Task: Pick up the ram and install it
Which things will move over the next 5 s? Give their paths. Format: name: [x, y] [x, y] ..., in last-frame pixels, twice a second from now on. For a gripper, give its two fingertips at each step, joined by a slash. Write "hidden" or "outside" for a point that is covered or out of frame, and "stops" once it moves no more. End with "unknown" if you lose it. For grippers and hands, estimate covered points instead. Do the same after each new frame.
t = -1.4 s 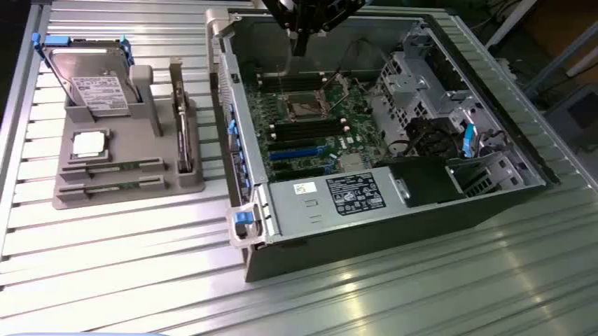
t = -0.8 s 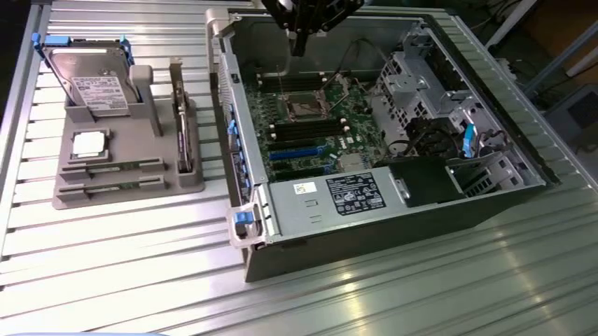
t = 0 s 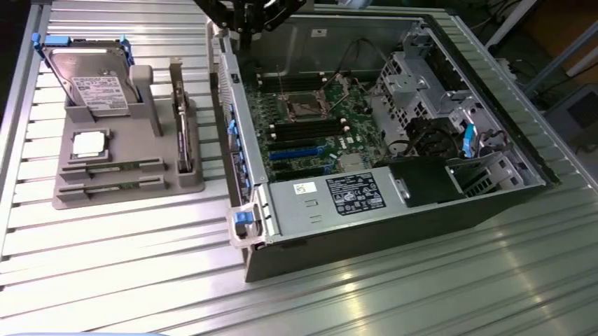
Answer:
gripper: [205, 133]/[205, 133] [159, 131]/[158, 131] [122, 129]/[121, 129] [79, 127]/[78, 127] [51, 126]/[50, 126] [51, 126]/[50, 126] [51, 126]/[50, 126] [51, 128]/[51, 128] [54, 135]/[53, 135] [57, 146]/[57, 146] [59, 150]/[58, 150]

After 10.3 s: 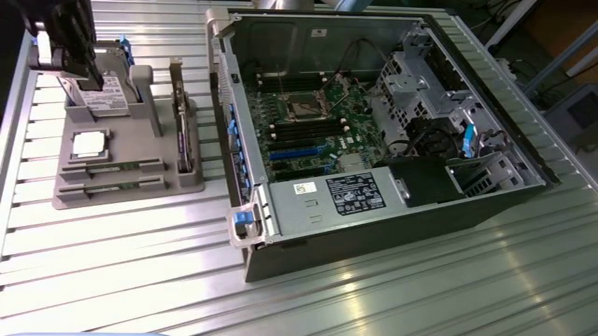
gripper: [58, 154]/[58, 154] [62, 162]/[61, 163] [62, 164]/[62, 164] [62, 164]/[62, 164] [62, 164]/[62, 164] [65, 158]/[59, 170] [66, 165]/[58, 179] [61, 172]/[54, 186] [60, 183]/[53, 198] [61, 192]/[54, 206] [56, 200]/[48, 215]

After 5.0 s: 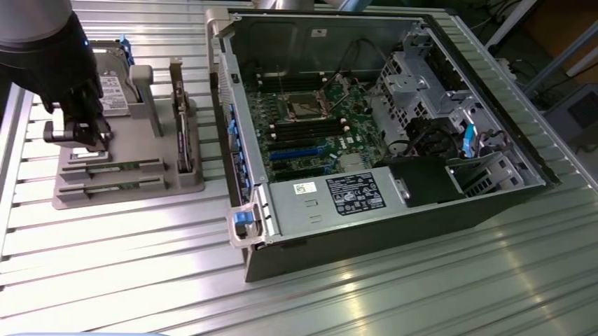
gripper: [56, 200]/[48, 215] [54, 208]/[46, 224] [55, 218]/[47, 234] [56, 225]/[48, 242] [55, 229]/[47, 245] [56, 235]/[48, 251] [59, 241]/[51, 257] [61, 247]/[54, 263] [62, 249]/[55, 266] [60, 254]/[57, 261] [60, 256]/[59, 259]

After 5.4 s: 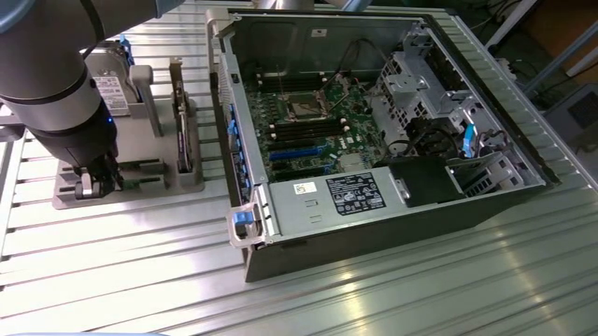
green RAM stick: [112, 186] [108, 181] [105, 175] [101, 170] [97, 165] [93, 158] [88, 151] [87, 148] [83, 143] [79, 135] [74, 128]
gripper: [60, 256]/[59, 258] [59, 253]/[58, 256] [56, 246]/[55, 248] [53, 236]/[52, 239] [48, 225]/[47, 228] [45, 217]/[44, 220] [42, 211]/[41, 214] [41, 208]/[39, 210] [38, 202]/[37, 205] [34, 193]/[32, 195] [31, 187]/[30, 189]

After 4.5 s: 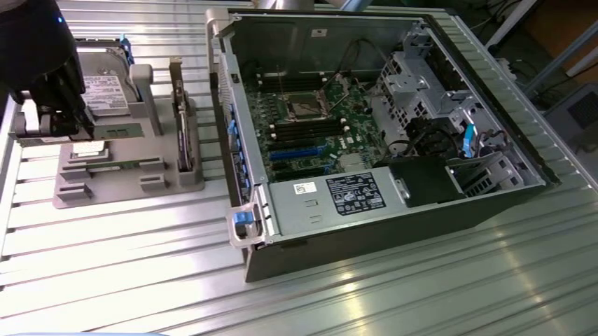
green RAM stick: [79, 135] [74, 128] [73, 122] [79, 117] [84, 111] [95, 106] [121, 100] [143, 96] [162, 92] [176, 90] [190, 88]
gripper: [34, 193]/[32, 195] [31, 187]/[30, 189] [29, 183]/[28, 185] [36, 179]/[34, 181] [44, 168]/[43, 171] [60, 166]/[59, 168] [82, 162]/[81, 165] [104, 159]/[103, 162] [125, 158]/[124, 160] [133, 157]/[132, 160] [151, 156]/[151, 158]

